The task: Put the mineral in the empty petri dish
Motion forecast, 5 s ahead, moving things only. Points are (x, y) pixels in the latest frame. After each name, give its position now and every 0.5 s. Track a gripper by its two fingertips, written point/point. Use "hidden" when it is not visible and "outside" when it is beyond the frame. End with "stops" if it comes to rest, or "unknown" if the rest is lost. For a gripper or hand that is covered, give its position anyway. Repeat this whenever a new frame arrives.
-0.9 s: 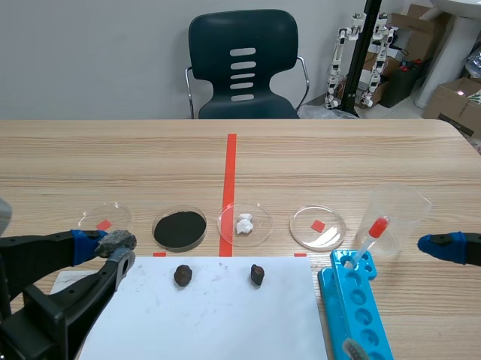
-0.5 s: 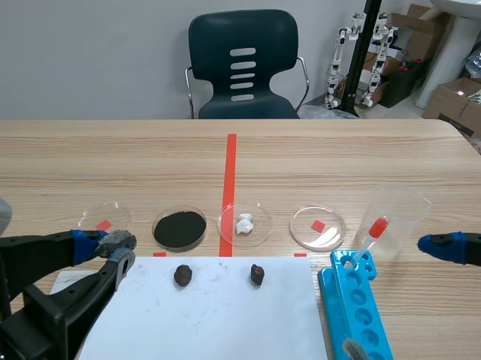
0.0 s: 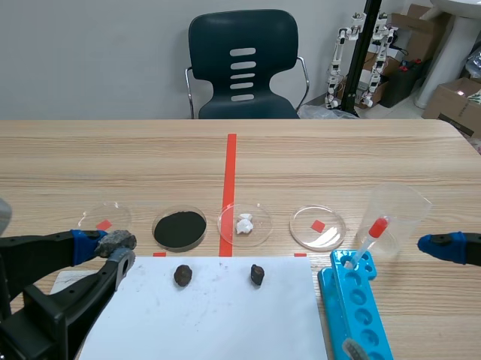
gray mineral rock: (116, 243) (115, 243) (110, 203) hidden hidden hidden hidden hidden (95, 221) (98, 221) (102, 221)
robot's left gripper: (105, 243)/(118, 252) (105, 242)/(117, 250) (95, 210)/(107, 213) (81, 206)/(91, 205) (83, 209)/(93, 208) (86, 219)/(96, 218) (99, 220)/(108, 219) (93, 222)/(114, 220) (79, 219)/(129, 214) (62, 223)/(122, 220) (60, 220)/(121, 218)

